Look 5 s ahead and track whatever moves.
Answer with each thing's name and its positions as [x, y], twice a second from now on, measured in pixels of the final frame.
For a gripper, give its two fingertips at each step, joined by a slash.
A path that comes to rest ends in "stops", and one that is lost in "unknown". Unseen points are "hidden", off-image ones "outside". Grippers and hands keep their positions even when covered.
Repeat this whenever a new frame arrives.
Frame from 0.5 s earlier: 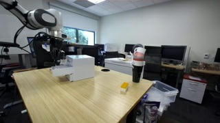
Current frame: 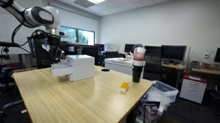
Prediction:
robot gripper: [55, 64]/[57, 63] [53, 62]/[55, 61] [52, 60]/[54, 59] [51, 59]/[53, 59] [54, 63]/[56, 63] [56, 67]/[58, 66] [57, 67]/[59, 66] [57, 66]/[59, 65] [56, 65]/[58, 64] [56, 65]/[58, 65] [57, 68]/[59, 67]

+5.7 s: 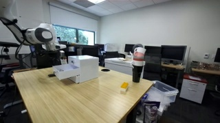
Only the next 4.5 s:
robot gripper: [58, 71]/[60, 70] [56, 70]/[58, 69] [51, 67]/[54, 66] [54, 68]/[56, 67] [56, 70]/[59, 69] [57, 69]/[60, 69] [56, 68]/[59, 67] [52, 66]/[55, 65] [48, 65]/[51, 64] [46, 65]/[48, 64]

